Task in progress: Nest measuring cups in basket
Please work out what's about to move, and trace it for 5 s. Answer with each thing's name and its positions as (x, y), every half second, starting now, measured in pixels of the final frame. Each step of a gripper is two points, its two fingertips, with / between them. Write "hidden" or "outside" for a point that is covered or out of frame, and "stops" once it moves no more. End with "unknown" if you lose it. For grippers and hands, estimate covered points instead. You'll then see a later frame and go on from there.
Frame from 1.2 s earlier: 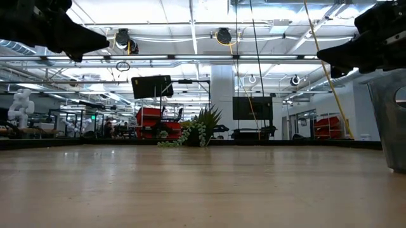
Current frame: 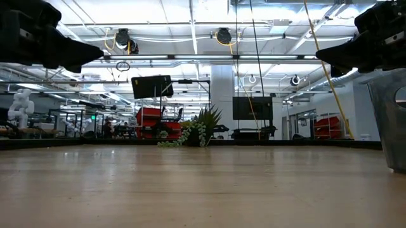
robot's left gripper: (103, 54)/(98, 52) (96, 51)/(92, 48) (87, 48)/(87, 48) (92, 52)/(92, 51) stops

